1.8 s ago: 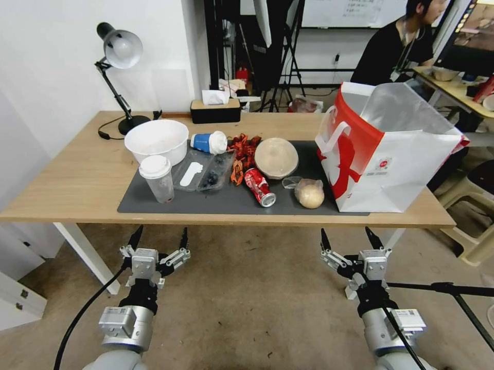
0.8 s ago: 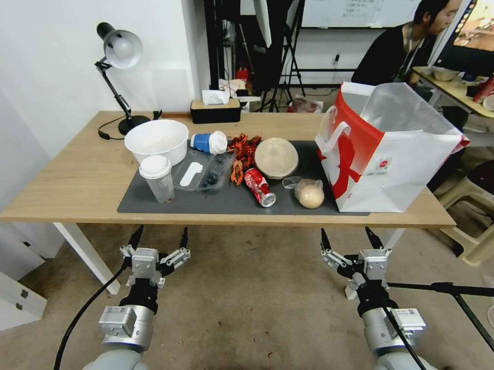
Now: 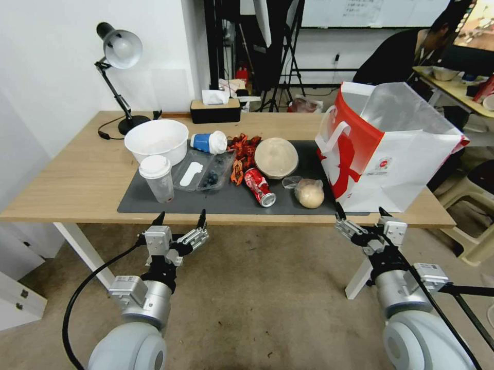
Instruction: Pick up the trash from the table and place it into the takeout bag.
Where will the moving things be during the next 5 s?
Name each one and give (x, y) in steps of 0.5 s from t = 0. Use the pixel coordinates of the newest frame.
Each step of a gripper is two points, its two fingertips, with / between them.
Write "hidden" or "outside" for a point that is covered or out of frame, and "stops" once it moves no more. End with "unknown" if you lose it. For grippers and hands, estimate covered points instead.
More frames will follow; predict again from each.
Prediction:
bun in clear plastic wrap: (308, 193) (308, 193) (308, 193) (309, 192) (309, 189) (322, 133) (373, 105) (403, 107) (394, 124) hidden hidden
robot's right gripper: (380, 208)/(339, 204) (344, 199)/(310, 197) (330, 194)/(298, 192) (324, 196)/(303, 194) (315, 193)/(310, 193) (319, 135)/(317, 135) (412, 85)/(410, 85) (420, 101)/(405, 96) (432, 93)/(397, 80) (381, 122)/(336, 127) (373, 206)/(331, 209)

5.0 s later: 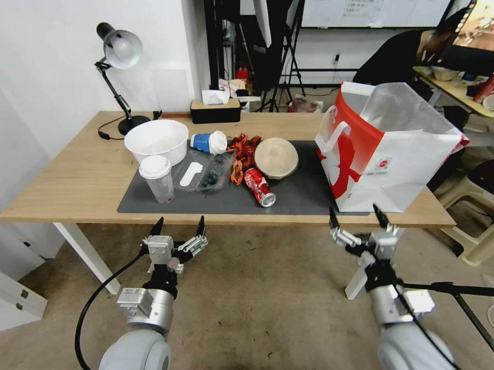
red cola can: (259, 187) (259, 187) (259, 187) (259, 187) (259, 187) (260, 187) (249, 164) (337, 80) (391, 87) hidden hidden
robot's right gripper: (373, 206)/(331, 209) (364, 218)/(324, 219) (326, 187)/(293, 191) (291, 186)/(262, 191) (280, 191)/(253, 195) (272, 194)/(257, 195) (260, 183)/(245, 187) (361, 83)/(341, 83) (426, 95)/(400, 90) (418, 88)/(380, 77) (363, 137)/(321, 148)

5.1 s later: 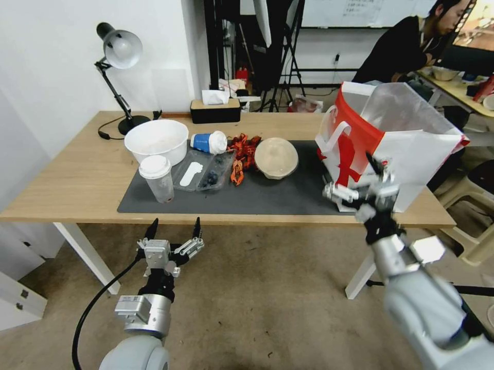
beige paper bowl: (276, 158) (276, 158) (276, 158) (276, 158) (276, 158) (276, 158) (299, 122) (322, 85) (359, 53) (394, 71) hidden
robot's right gripper: (368, 161)/(324, 170) (363, 218)/(323, 222) (363, 208)/(323, 207) (339, 191)/(306, 184) (310, 177)/(284, 166) (294, 177)/(276, 167) (291, 176)/(287, 174) (290, 149)/(289, 149) (383, 74)/(382, 74) (436, 89)/(431, 88) (451, 90)/(417, 88)

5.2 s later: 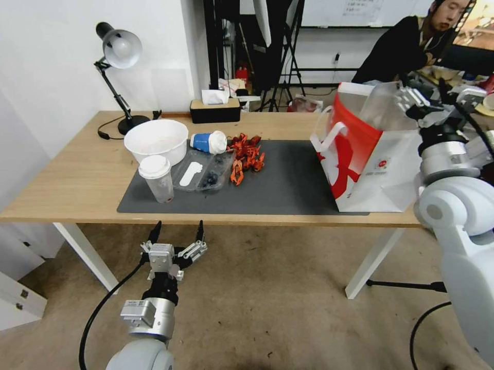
clear plastic cup with white lid: (157, 178) (157, 178) (157, 178) (157, 178) (157, 178) (157, 178) (157, 178) (157, 178) (170, 162) (192, 135) (213, 109)
robot's left gripper: (162, 222)/(202, 222) (162, 222)/(201, 222) (161, 222)/(200, 222) (160, 222)/(200, 221) (156, 206)/(193, 206) (149, 189)/(182, 190) (147, 181)/(178, 182) (154, 180)/(172, 181) (157, 162)/(169, 164) (179, 129)/(188, 132) (210, 109)/(222, 115)
robot's right gripper: (445, 77)/(407, 71) (376, 113)/(334, 118) (374, 191)/(332, 193) (367, 223)/(328, 223) (367, 220)/(328, 219) (367, 218)/(328, 218) (368, 215)/(329, 215) stops

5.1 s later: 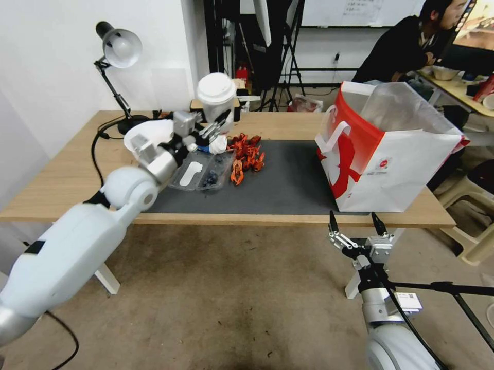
clear plastic cup with white lid: (218, 103) (281, 81) (344, 59) (377, 67) (390, 94) (396, 96) hidden hidden hidden hidden hidden
robot's left gripper: (217, 107)/(228, 113) (267, 71)/(278, 79) (348, 55)/(362, 66) (384, 73)/(397, 85) (382, 97)/(393, 108) (386, 100)/(396, 111) (376, 97)/(392, 118) (371, 89)/(393, 115) (349, 38)/(385, 49) (291, 60)/(325, 63) (235, 89)/(264, 90)

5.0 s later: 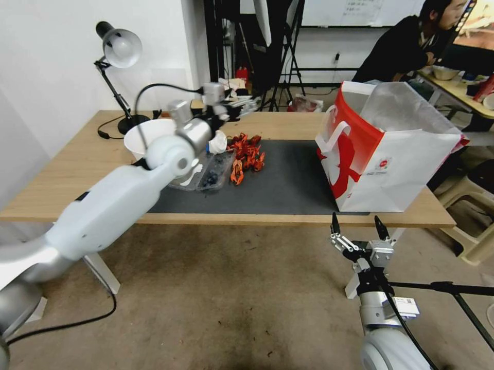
robot's left gripper: (235, 89)/(264, 90) (194, 112)/(224, 115) (170, 139)/(202, 144) (159, 168)/(191, 173) (150, 184)/(182, 187) (145, 194)/(177, 197) (152, 184)/(184, 190) (166, 167)/(198, 176) (179, 147)/(207, 154) (197, 143)/(224, 149) (204, 136)/(228, 139)

